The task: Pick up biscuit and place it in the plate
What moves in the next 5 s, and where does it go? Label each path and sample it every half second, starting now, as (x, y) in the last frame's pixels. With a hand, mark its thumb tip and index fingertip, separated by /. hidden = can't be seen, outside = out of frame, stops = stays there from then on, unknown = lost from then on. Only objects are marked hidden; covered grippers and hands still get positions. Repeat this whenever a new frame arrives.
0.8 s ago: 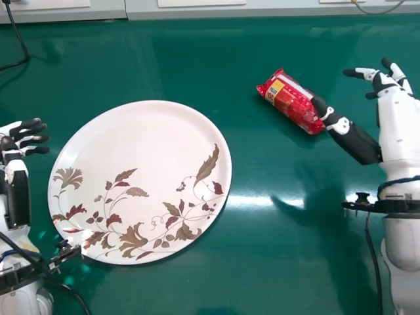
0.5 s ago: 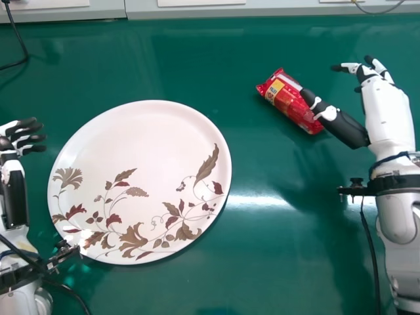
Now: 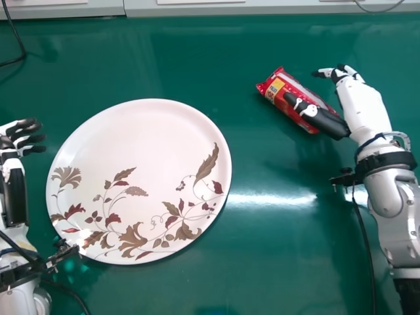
red biscuit packet: (294, 100) (294, 100) (294, 100) (296, 96) (299, 84) (286, 59) (206, 72) (141, 133) (135, 164) (146, 170) (148, 176)
right robot hand: (285, 95)/(313, 73) (278, 110)/(306, 86) (282, 112)/(308, 89) (286, 107)/(311, 86) (292, 92)/(315, 75) (278, 70)/(306, 47) (205, 93)/(231, 53) (147, 156)/(166, 112) (140, 181)/(156, 143) (149, 185)/(157, 141) (174, 173)/(179, 105)

